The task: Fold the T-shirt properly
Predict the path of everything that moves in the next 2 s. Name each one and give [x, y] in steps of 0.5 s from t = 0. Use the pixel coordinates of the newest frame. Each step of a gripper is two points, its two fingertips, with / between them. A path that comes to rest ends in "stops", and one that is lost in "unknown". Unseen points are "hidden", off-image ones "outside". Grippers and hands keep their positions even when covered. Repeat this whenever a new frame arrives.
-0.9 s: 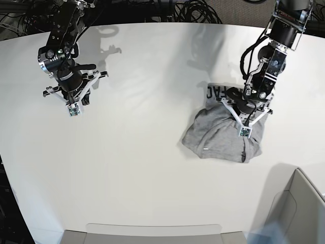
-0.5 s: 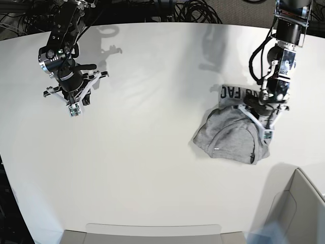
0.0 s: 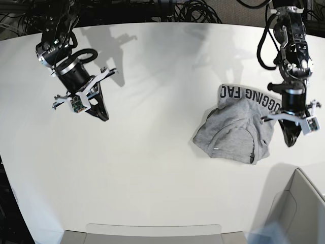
robot's left gripper: [281, 139]/[280, 139] [277, 67]/[276, 67] [271, 13]/[270, 13] outside outside
robot's right gripper: [102, 119]/[102, 119] [111, 48]/[111, 48] outside outside outside

